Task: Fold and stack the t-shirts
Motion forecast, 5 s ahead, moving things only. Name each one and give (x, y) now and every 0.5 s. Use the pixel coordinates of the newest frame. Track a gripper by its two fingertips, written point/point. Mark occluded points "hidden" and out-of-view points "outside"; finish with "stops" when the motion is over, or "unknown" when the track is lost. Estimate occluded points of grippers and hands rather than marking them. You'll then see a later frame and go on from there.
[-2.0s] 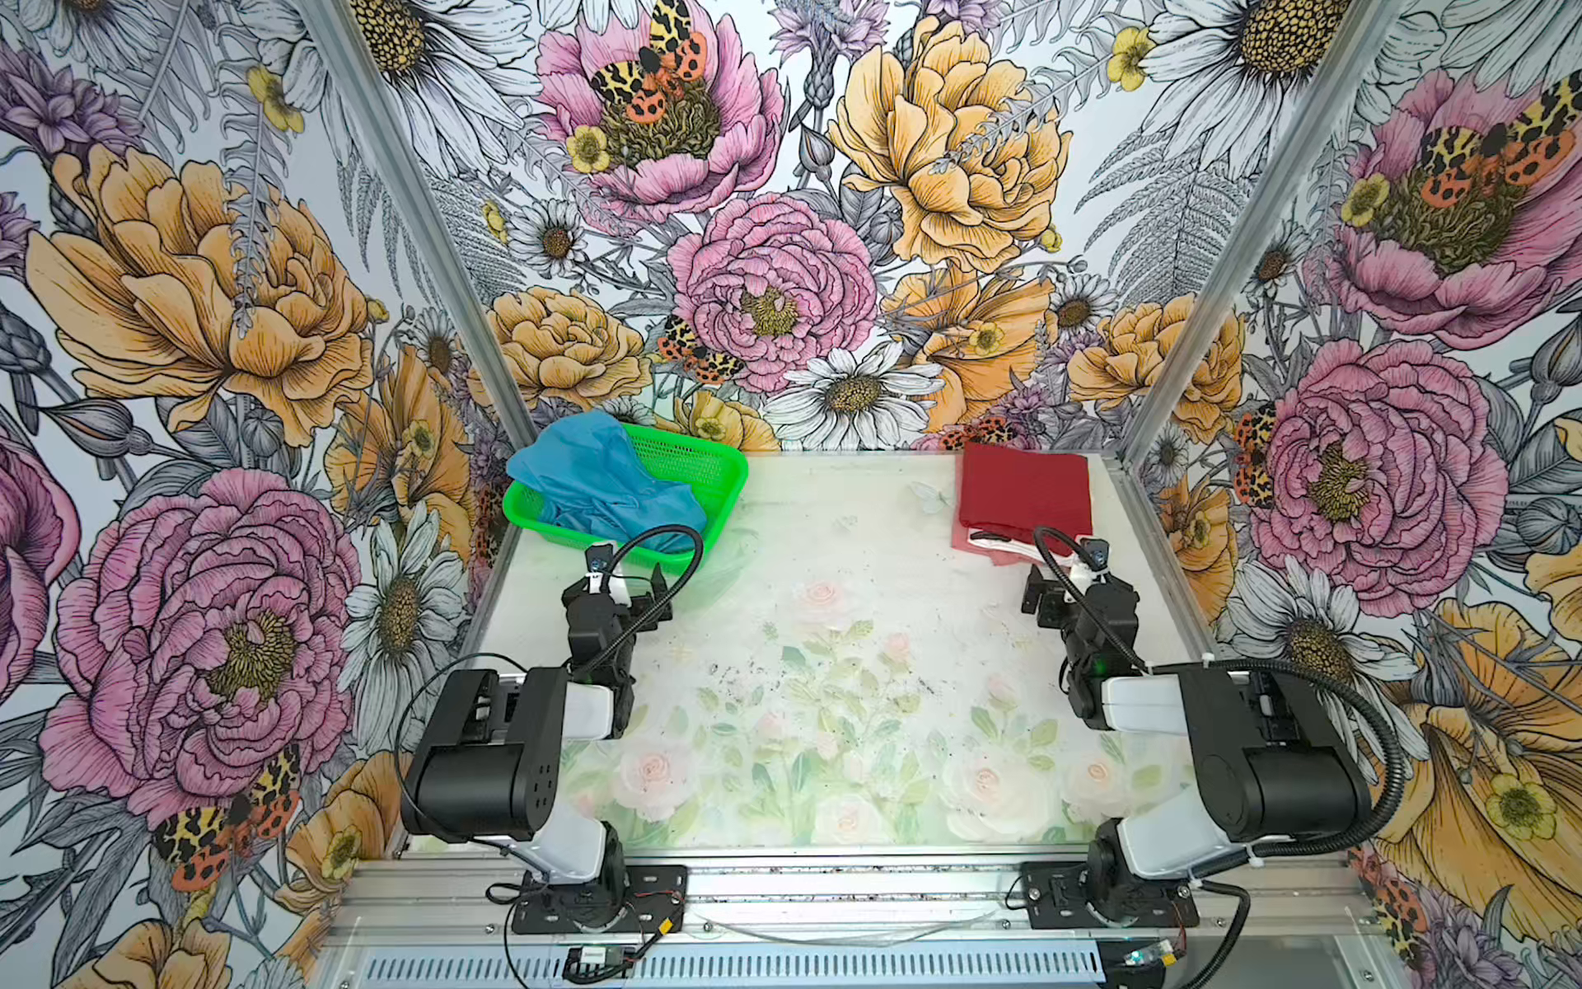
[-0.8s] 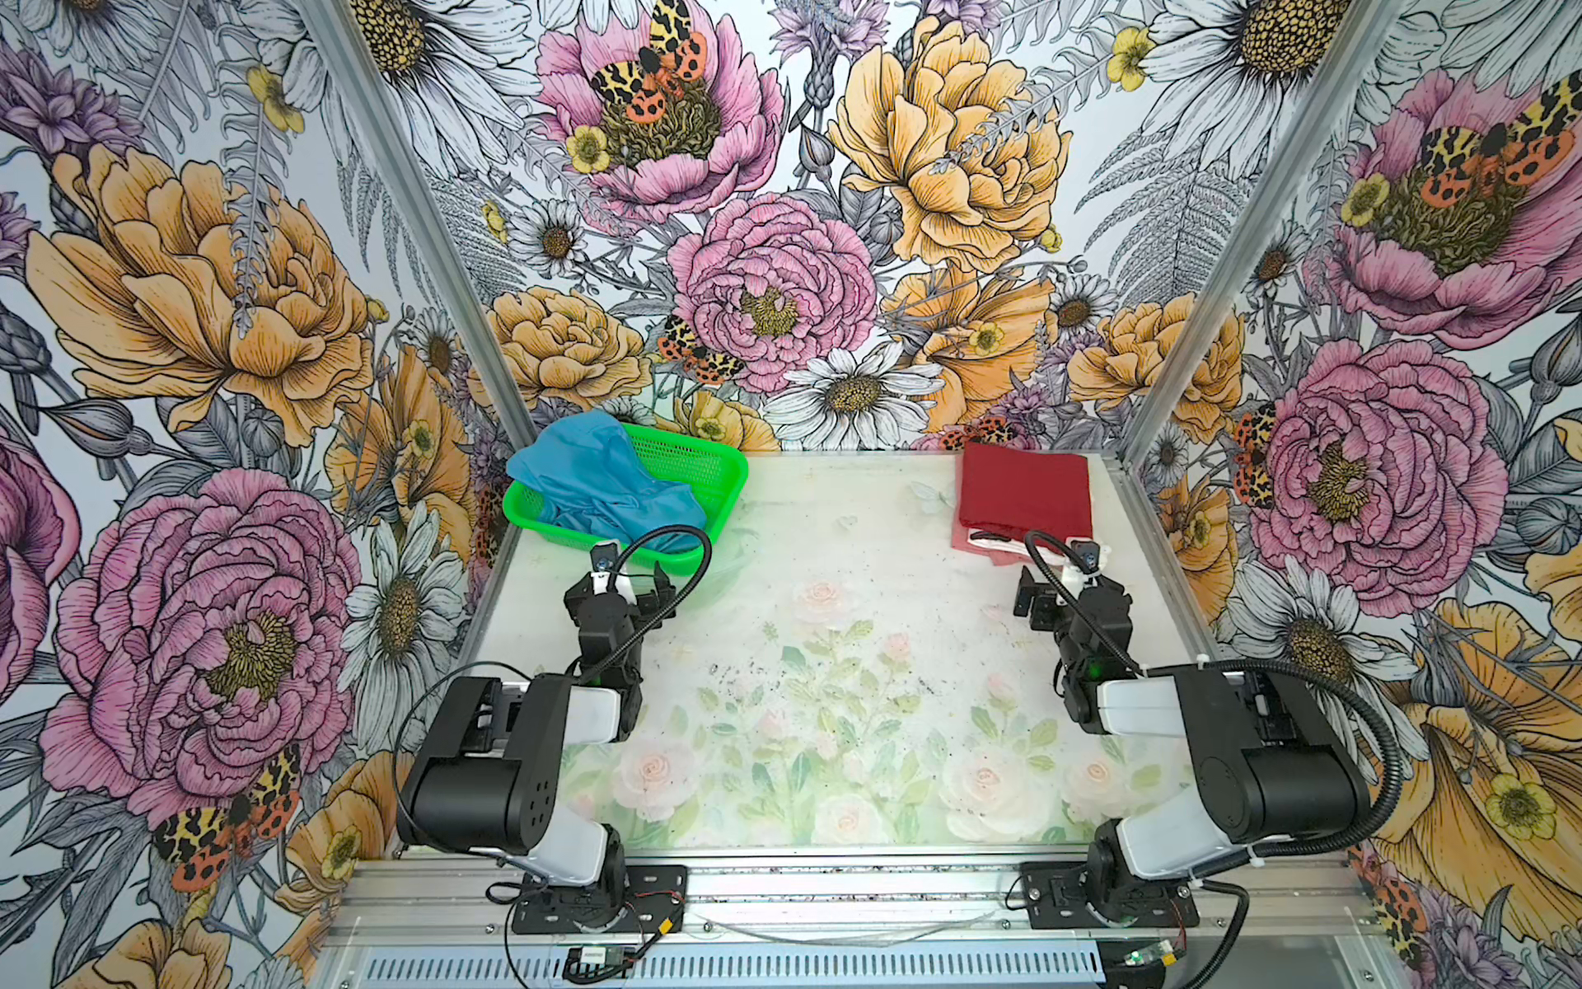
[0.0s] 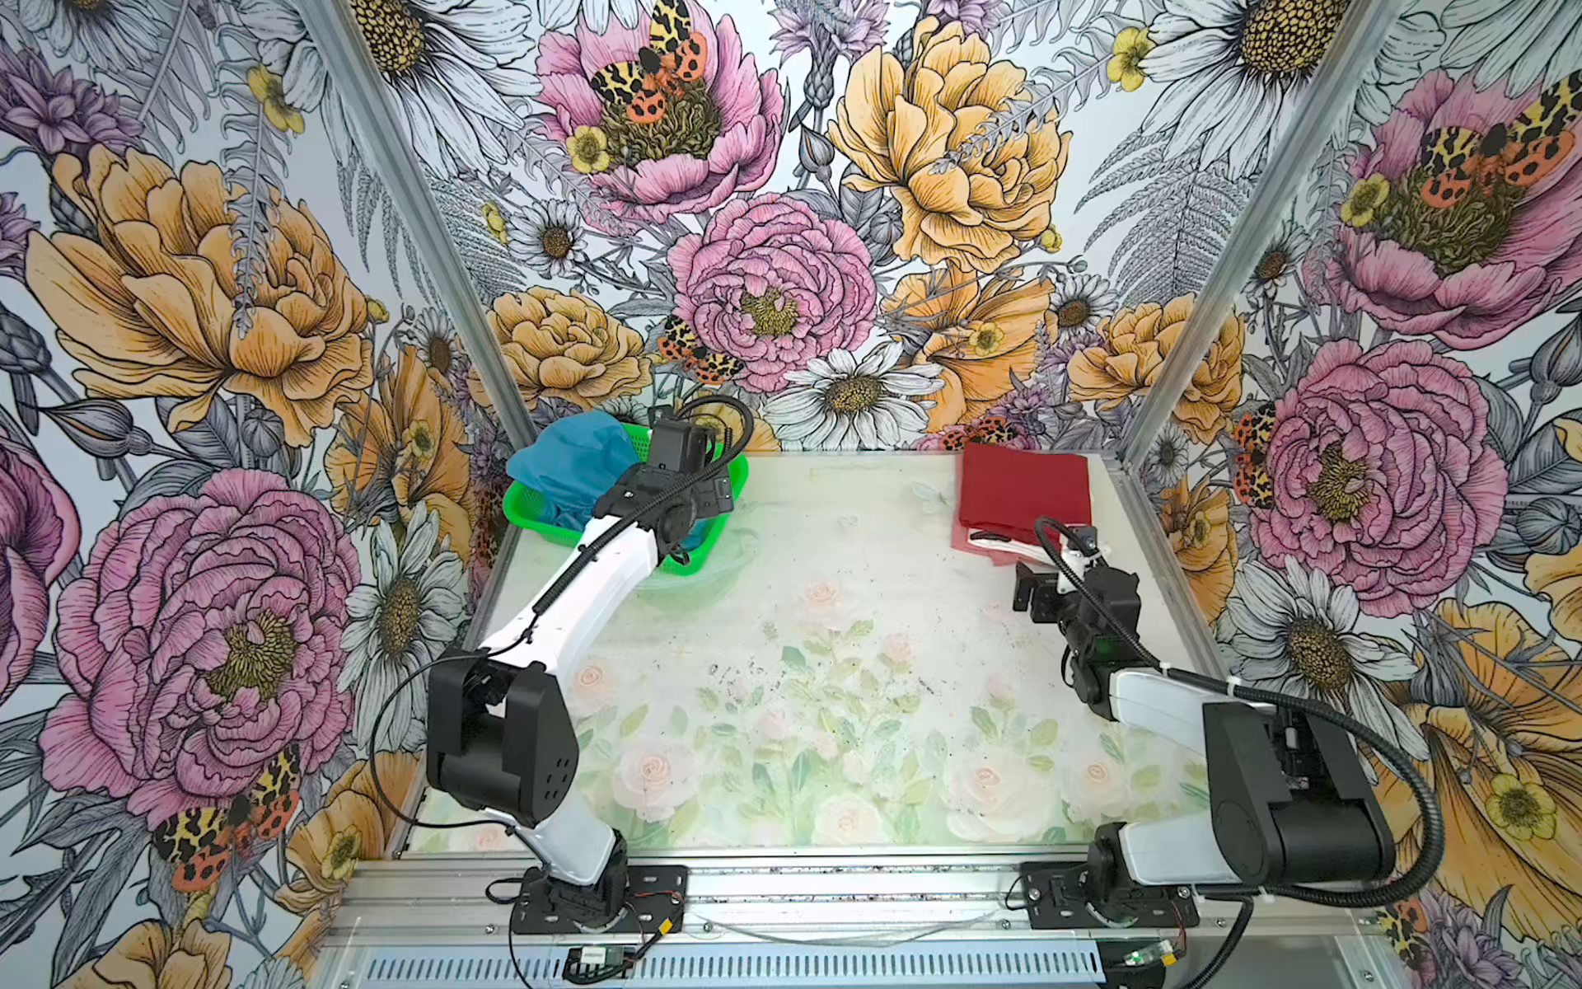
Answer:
blue t-shirt: (603, 485) (603, 485) (604, 485) (634, 470) (705, 484) (786, 553) (881, 596) (927, 635) (932, 651) stops
green plastic basket: (625, 494) (625, 494) (625, 494) (625, 494) (625, 494) (625, 494) (625, 494) (622, 493) (606, 491) (590, 490) (588, 490)
robot's left gripper: (648, 491)/(712, 480) (629, 515)/(683, 496) (631, 512)/(662, 499) (648, 451)/(650, 450) (740, 380)/(741, 380) (814, 458)/(818, 458) (728, 473)/(774, 452) (751, 488)/(802, 478) (710, 517)/(763, 510) (694, 508)/(752, 499) (663, 519)/(717, 506)
robot's right gripper: (1019, 564)/(1082, 565) (958, 553)/(1016, 546) (951, 593)/(1007, 587) (911, 595)/(965, 581) (817, 542)/(868, 509) (802, 500)/(827, 482) (906, 533)/(909, 531) (952, 582)/(954, 581) (940, 597)/(943, 596) (921, 604)/(923, 603) (921, 603)/(923, 602)

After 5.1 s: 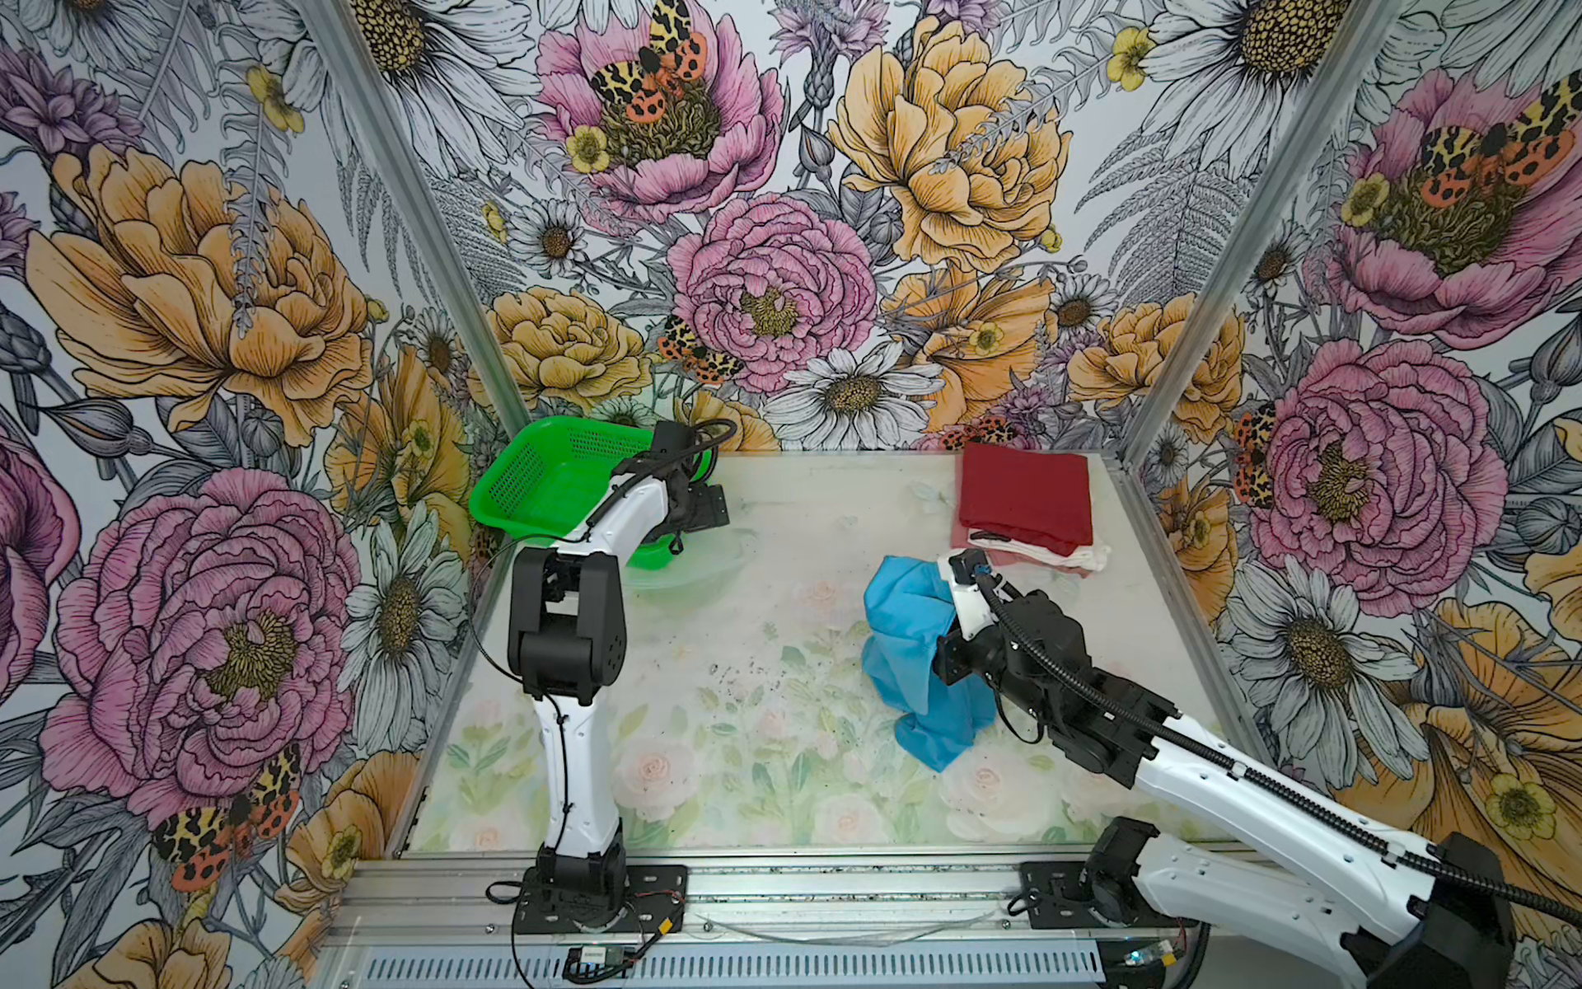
blue t-shirt: (927, 660) (917, 663) (910, 660) (905, 662) (901, 664) (893, 661) (873, 641) (828, 634) (777, 642) (771, 668) (771, 668)
green plastic basket: (588, 490) (650, 551) (571, 579) (557, 588) (543, 598) (528, 607) (513, 611) stops
robot's left gripper: (666, 528)/(720, 515) (686, 626)/(748, 620) (619, 573)/(683, 550) (723, 562)/(778, 554) (640, 602)/(701, 584) (580, 615)/(642, 585) (647, 616)/(705, 594) (603, 620)/(661, 587) (599, 585)/(657, 551) stops
robot's right gripper: (921, 604)/(923, 603) (898, 612)/(900, 611) (885, 610)/(887, 608) (892, 611)/(893, 610) (893, 619)/(895, 618) (840, 609)/(842, 608) (833, 596)/(835, 595) (770, 492)/(771, 491) (963, 538)/(1028, 532) (840, 743)/(875, 719) (846, 841)/(871, 816)

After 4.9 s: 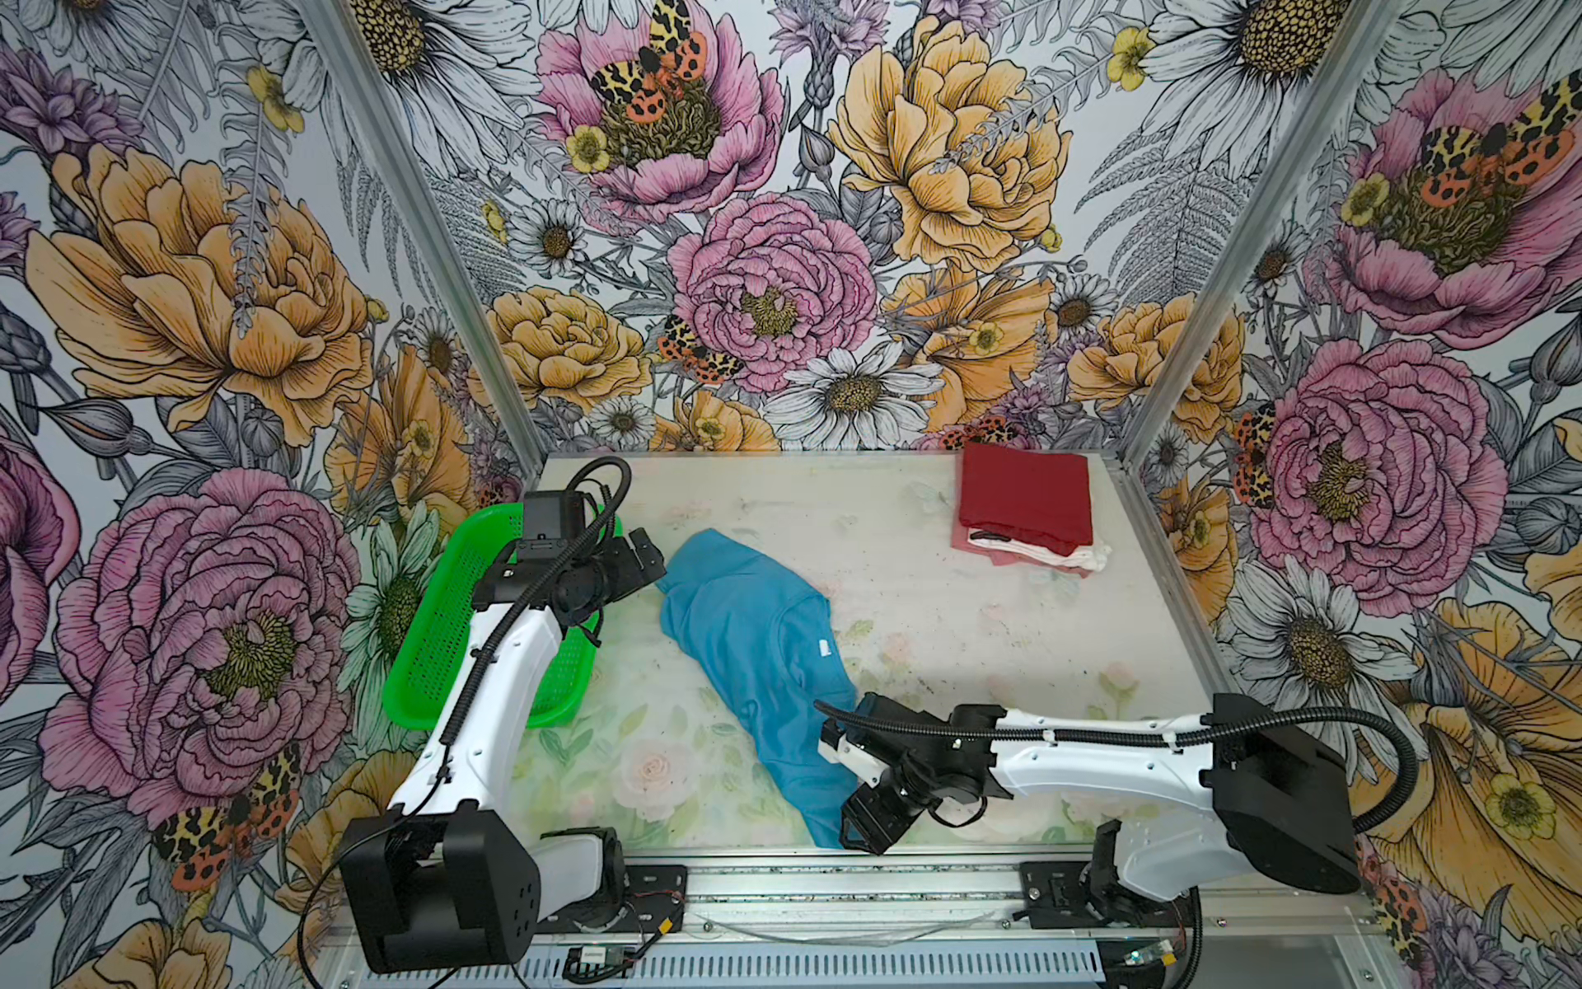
blue t-shirt: (771, 668) (771, 668) (771, 668) (799, 604) (827, 540) (844, 516) (822, 508) (828, 552) (835, 585) stops
robot's left gripper: (603, 590)/(660, 557) (604, 589)/(660, 556) (604, 594)/(660, 560) (624, 595)/(678, 567) (697, 605)/(748, 600) (785, 660)/(841, 679) (751, 591)/(813, 603) (745, 606)/(807, 612) (739, 673)/(782, 658) (757, 666)/(774, 657) (759, 638)/(761, 637)
robot's right gripper: (844, 841)/(871, 814) (859, 845)/(871, 833) (852, 845)/(853, 844) (826, 532)/(827, 532) (842, 378)/(844, 377) (832, 346)/(834, 346) (851, 251)/(854, 250) (967, 494)/(968, 494) (976, 582)/(978, 582) stops

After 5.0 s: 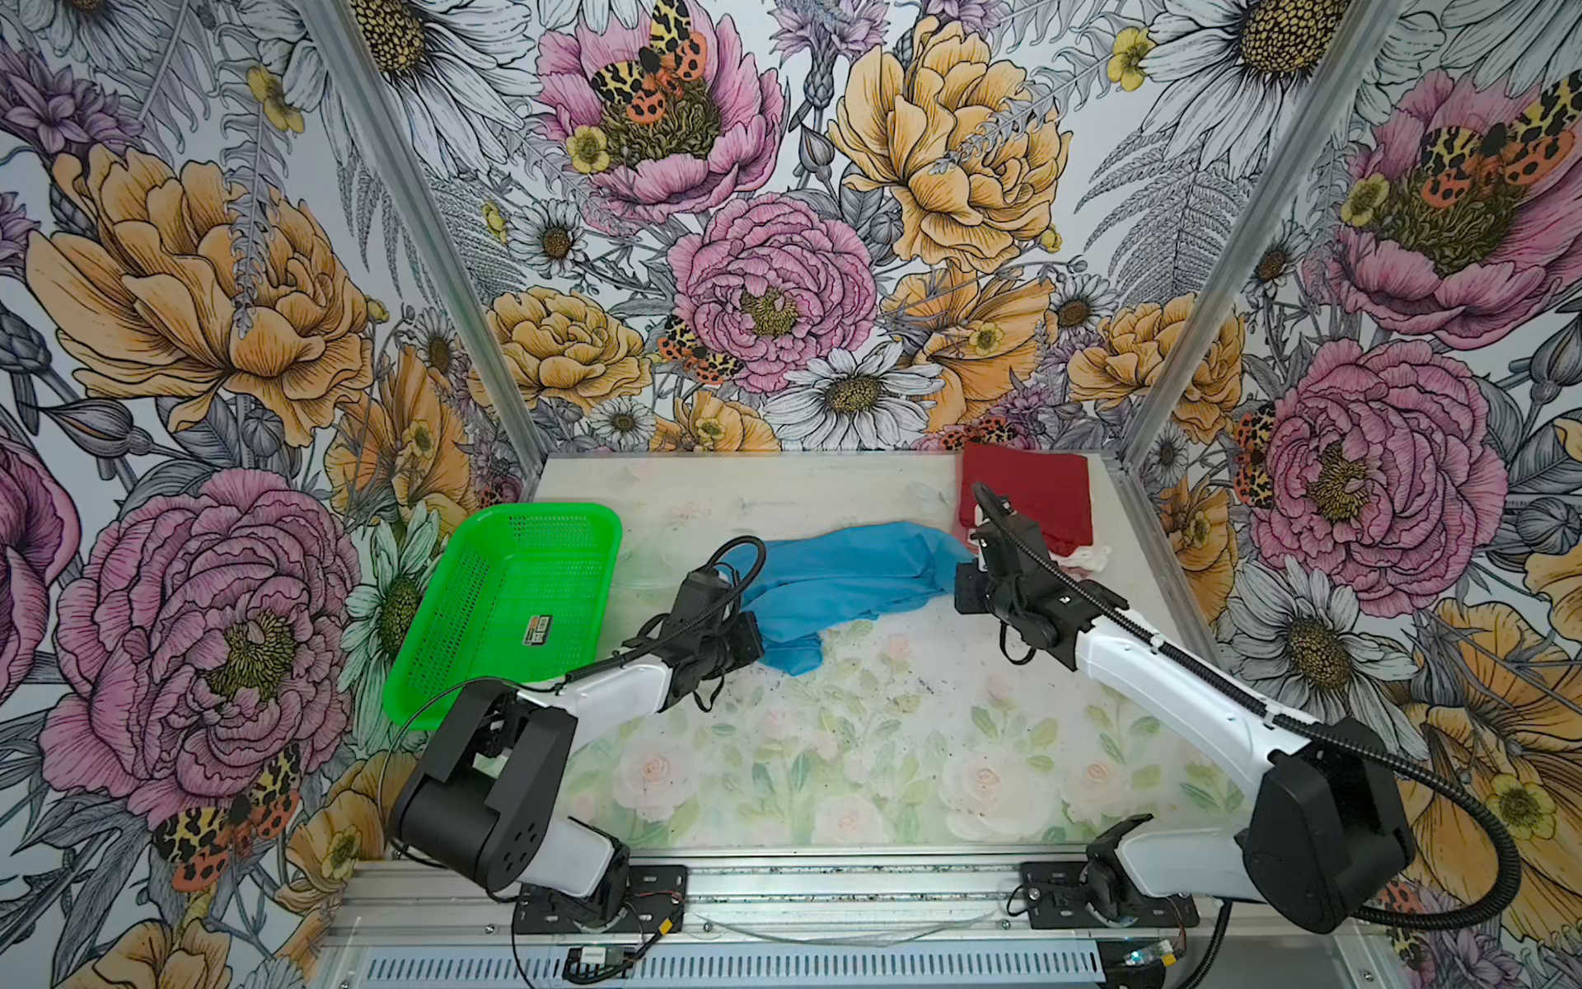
blue t-shirt: (833, 586) (823, 561) (905, 519) (863, 600) (870, 613) (869, 597) (867, 548) (861, 515) (844, 544) (845, 548) (880, 410)
robot's left gripper: (759, 638)/(761, 637) (692, 468)/(692, 468) (682, 514)/(701, 506) (698, 685)/(742, 656) (761, 762)/(797, 749) (801, 748)/(802, 747) (718, 596)/(719, 595) (636, 412)/(637, 412) (628, 404)/(629, 403) (675, 329)/(676, 328) (638, 399)/(638, 399)
robot's right gripper: (972, 571)/(973, 571) (997, 455)/(999, 455) (1058, 451)/(1059, 451) (1037, 573)/(1039, 573) (1034, 628)/(1035, 628) (1039, 625)/(1040, 625) (1004, 569)/(1006, 569) (1066, 438)/(1067, 438) (1108, 440)/(1109, 440) (1020, 336)/(1021, 337) (1063, 372)/(1064, 372)

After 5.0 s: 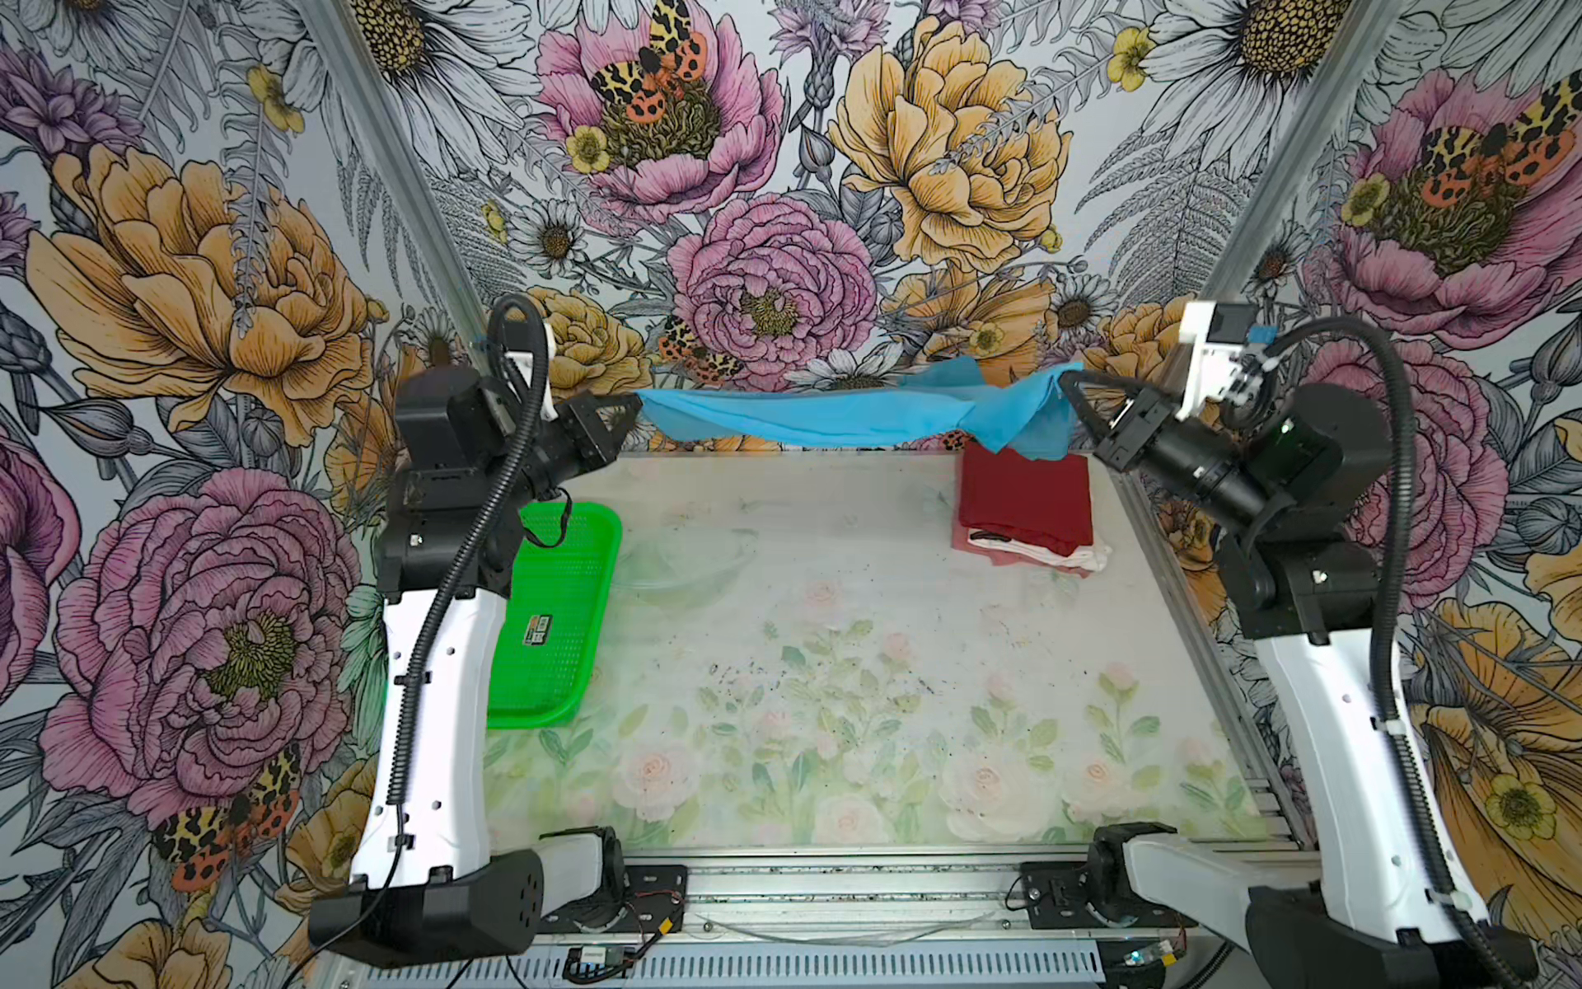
blue t-shirt: (880, 410) (868, 508) (855, 606) (853, 606) (838, 586) (838, 576) stops
robot's left gripper: (638, 399)/(638, 398) (678, 652)/(678, 651) (663, 676)/(664, 676) (655, 672)/(656, 671) (664, 598)/(665, 598) stops
robot's right gripper: (1063, 372)/(1064, 372) (996, 713)/(997, 713) (1000, 737)/(1002, 738) (998, 724)/(999, 724) (960, 627)/(961, 628) (953, 569)/(953, 570) (949, 553)/(950, 554) (947, 550)/(948, 550) (943, 546)/(944, 546) stops

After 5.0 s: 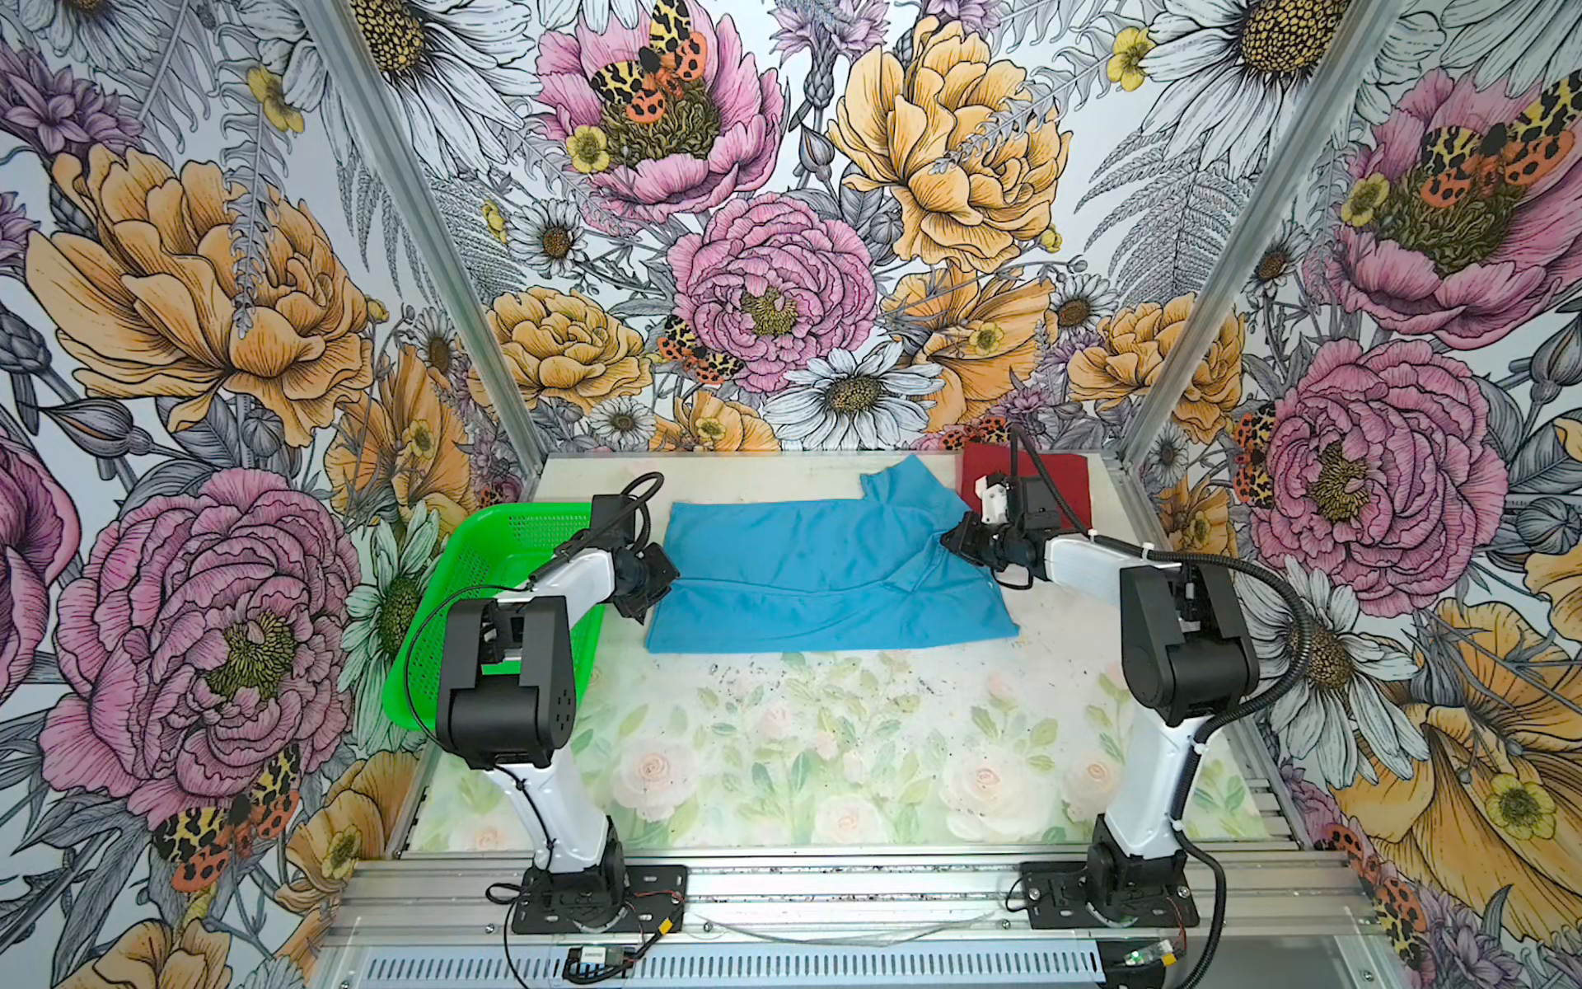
blue t-shirt: (838, 569) (838, 569) (838, 569) (838, 569) (838, 569) (854, 603) (861, 643) (856, 668) (855, 670) (846, 656) (845, 655)
robot's left gripper: (667, 587)/(668, 586) (645, 592)/(690, 556) (669, 649)/(712, 619) (674, 654)/(699, 635) (687, 642)/(688, 641) (688, 671)/(690, 670) (659, 711)/(695, 683) (658, 717)/(714, 681) (669, 702)/(724, 667) (685, 652)/(740, 624) (697, 644)/(752, 619)
robot's right gripper: (944, 538)/(946, 539) (947, 537)/(985, 554) (970, 619)/(1011, 636) (987, 629)/(1025, 645) (1001, 636)/(1004, 637) (1039, 662)/(1040, 663) (1046, 678)/(1082, 702) (980, 667)/(1030, 689) (894, 654)/(942, 667) (922, 534)/(965, 552) (969, 641)/(1013, 657)

